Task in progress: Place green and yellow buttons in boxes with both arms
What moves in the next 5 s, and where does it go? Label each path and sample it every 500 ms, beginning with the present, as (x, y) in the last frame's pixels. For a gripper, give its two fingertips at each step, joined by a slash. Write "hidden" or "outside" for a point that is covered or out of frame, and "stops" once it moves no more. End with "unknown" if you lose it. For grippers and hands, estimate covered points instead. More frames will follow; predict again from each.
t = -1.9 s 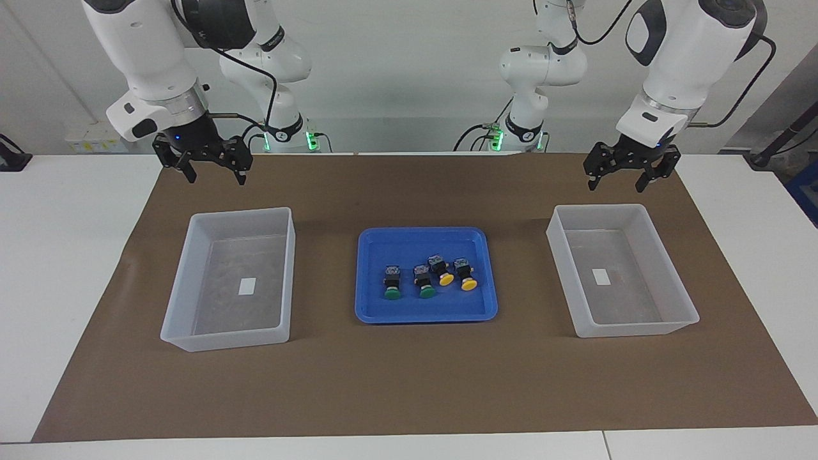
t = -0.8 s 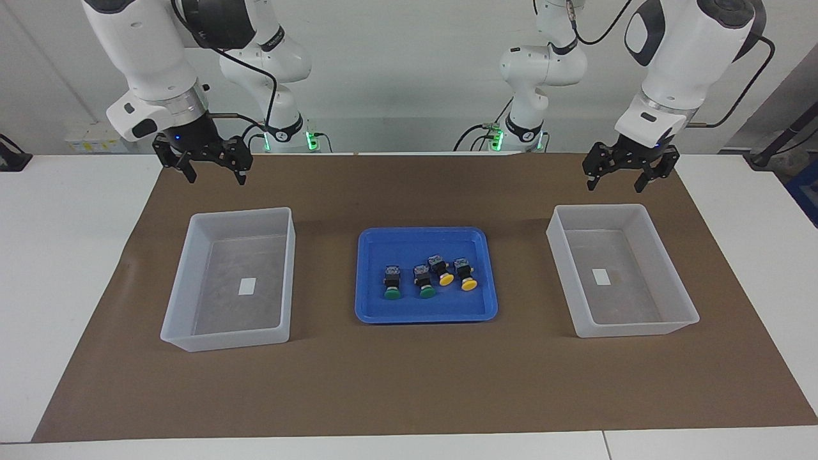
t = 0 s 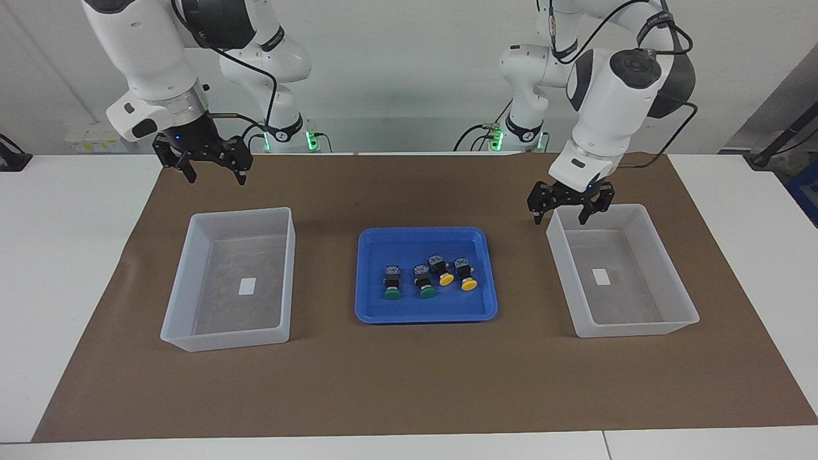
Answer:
yellow button: (465, 275) (465, 275) (465, 275) (465, 275) (465, 275) (465, 275) (465, 275) (466, 275) (468, 275) (489, 275) (515, 275)
robot's left gripper: (539, 222)/(580, 222) (510, 256)/(548, 254) (466, 277)/(501, 273) (453, 285)/(487, 281) (451, 283)/(484, 279) (448, 283)/(479, 279) (455, 285)/(480, 282) (461, 286)/(474, 284) (462, 286)/(474, 285) (466, 288)/(478, 286) (503, 287)/(516, 284)
robot's right gripper: (194, 179)/(240, 181) (194, 179)/(240, 181) (194, 179)/(240, 181) (194, 179)/(240, 181) (191, 180)/(237, 182) (212, 193)/(259, 194) (230, 201)/(276, 202) (247, 212)/(292, 213) (231, 212)/(276, 214) (218, 213)/(262, 217) (218, 213)/(262, 217)

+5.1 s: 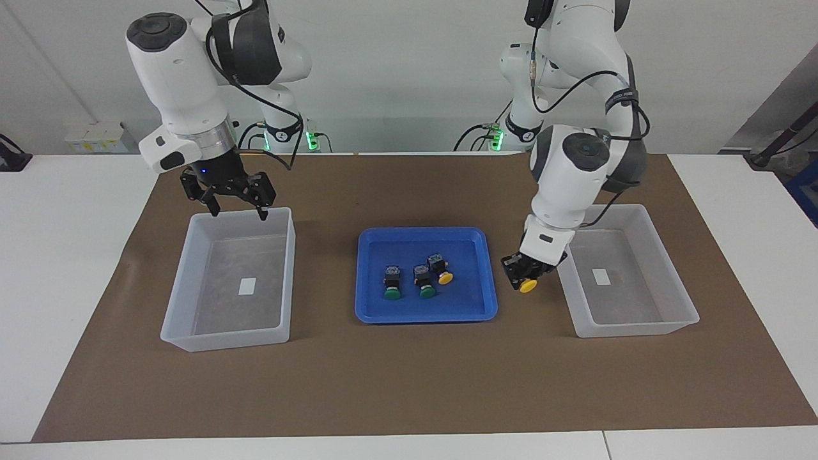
yellow button: (520, 275) (582, 275) (627, 274) (636, 278) (637, 280) (633, 287) stops
robot's left gripper: (517, 287)/(530, 284) (580, 287)/(594, 284) (625, 285)/(639, 284) (628, 289)/(642, 290) (634, 289)/(647, 290) (624, 288)/(652, 291) (622, 286)/(657, 289) (574, 278)/(608, 279) (504, 283)/(535, 279) (458, 285)/(485, 279) (446, 287)/(472, 282)
robot's right gripper: (218, 213)/(262, 217) (218, 213)/(262, 217) (218, 213)/(262, 217) (218, 213)/(262, 217) (218, 213)/(262, 217) (218, 213)/(262, 217) (218, 213)/(262, 217) (218, 213)/(262, 217) (218, 213)/(262, 217) (213, 213)/(257, 217) (254, 231)/(298, 231)

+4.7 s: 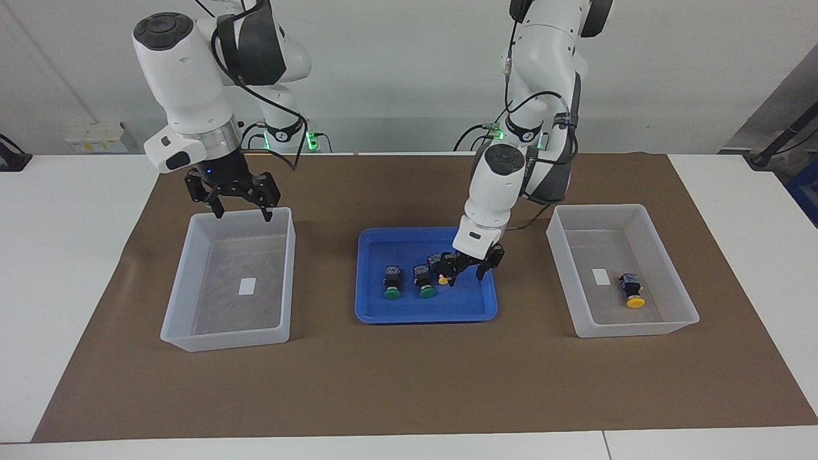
yellow button: (441, 270) (441, 270) (441, 270) (441, 270) (444, 272) (461, 275) (510, 275) (581, 271) (603, 268) (611, 267) (598, 269)
green button: (392, 282) (392, 282) (392, 282) (392, 282) (392, 282) (392, 282) (392, 283) (391, 284) (338, 279) (270, 275) (247, 277)
robot's left gripper: (452, 285)/(478, 279) (443, 289)/(468, 284) (434, 286)/(457, 281) (436, 286)/(451, 282) (443, 289)/(456, 285) (455, 292)/(469, 287) (512, 291)/(527, 286) (578, 288)/(594, 285) (616, 283)/(632, 282) (607, 282)/(623, 283) (593, 283)/(608, 283)
robot's right gripper: (221, 215)/(266, 218) (273, 241)/(317, 241) (327, 266)/(368, 264) (355, 274)/(393, 271) (361, 277)/(397, 273) (366, 278)/(401, 273) (375, 279)/(407, 275) (384, 282)/(399, 280) (350, 276)/(366, 274) (259, 269)/(278, 268) (241, 271)/(259, 270)

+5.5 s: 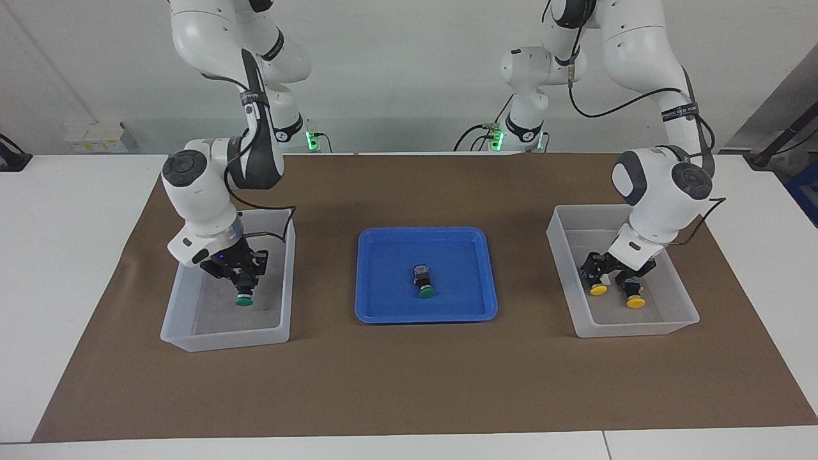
green button: (423, 281) (423, 281) (423, 281) (423, 281) (423, 281) (423, 281) (423, 281) (419, 282) (400, 285) (326, 284) (249, 281)
robot's left gripper: (592, 282)/(617, 283) (606, 268)/(635, 270) (614, 234)/(645, 237) (619, 197)/(653, 202) (604, 205)/(638, 211) (595, 209)/(626, 214) (637, 203)/(668, 207) (636, 198)/(665, 201) (628, 199)/(665, 201) stops
robot's right gripper: (238, 283)/(255, 282) (241, 291)/(258, 289) (223, 289)/(262, 284) (279, 265)/(320, 262) (365, 279)/(403, 273) (402, 279)/(437, 271) (405, 281)/(439, 271) (406, 285)/(428, 278) (392, 287)/(408, 284) (312, 277)/(331, 276) (238, 276)/(257, 275)

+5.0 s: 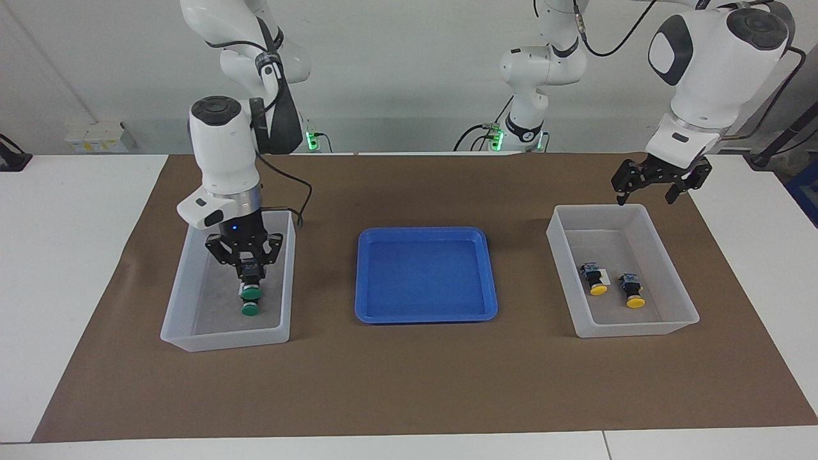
green button: (251, 281) (228, 285) (229, 308) (222, 313) stops
robot's right gripper: (241, 275)/(260, 275) (219, 282)/(237, 281) (222, 306)/(239, 305) (204, 308)/(234, 307) (174, 293)/(219, 292) (179, 241)/(226, 243) (202, 207)/(248, 208) (208, 195)/(253, 196) stops

